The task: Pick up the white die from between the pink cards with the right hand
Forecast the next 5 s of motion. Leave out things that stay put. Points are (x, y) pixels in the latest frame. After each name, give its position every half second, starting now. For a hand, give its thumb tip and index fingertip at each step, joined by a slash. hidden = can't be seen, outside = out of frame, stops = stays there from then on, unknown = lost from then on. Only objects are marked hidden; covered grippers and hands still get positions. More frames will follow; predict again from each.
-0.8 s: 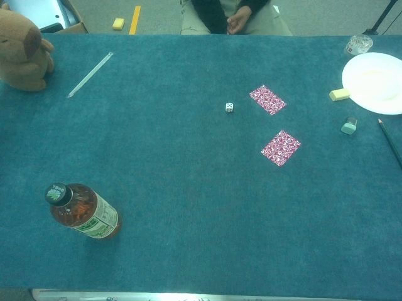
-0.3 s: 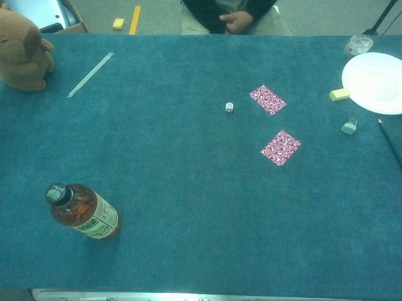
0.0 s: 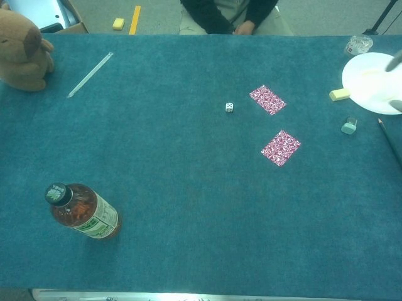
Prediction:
white die: (229, 107) (229, 107) (229, 107) (229, 107) (229, 107) (229, 107) (229, 107) (238, 98) (268, 98) (275, 96) (235, 102)
robot hand: (389, 102)/(386, 70) (306, 97)/(305, 76) (263, 105)/(261, 88) (239, 111)/(237, 97) (231, 112)/(230, 101) (229, 112)/(228, 103) (228, 112)/(227, 103) (236, 103)/(236, 95) (267, 104)/(266, 94) (275, 99)/(273, 85) (259, 65)/(251, 0)
human hand on the right: (234, 33)/(239, 37) (243, 34)/(246, 41) stops

